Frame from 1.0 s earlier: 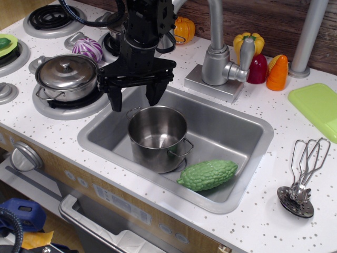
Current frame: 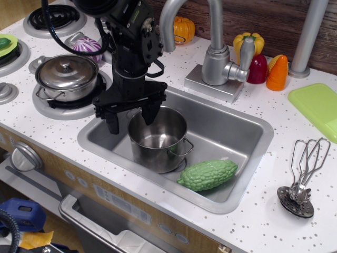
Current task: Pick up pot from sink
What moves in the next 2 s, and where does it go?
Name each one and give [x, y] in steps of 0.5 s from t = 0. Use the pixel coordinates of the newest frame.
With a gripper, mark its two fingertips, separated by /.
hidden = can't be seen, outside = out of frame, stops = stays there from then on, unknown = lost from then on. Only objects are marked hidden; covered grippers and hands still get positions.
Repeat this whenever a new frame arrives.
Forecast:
open steel pot: [158, 139] [158, 139] [159, 139] [159, 120] [159, 101]
black robot gripper: [115, 133]/[149, 124] [121, 145]/[146, 137] [133, 155]/[141, 150] [130, 135]/[139, 131] [128, 116]/[136, 112]

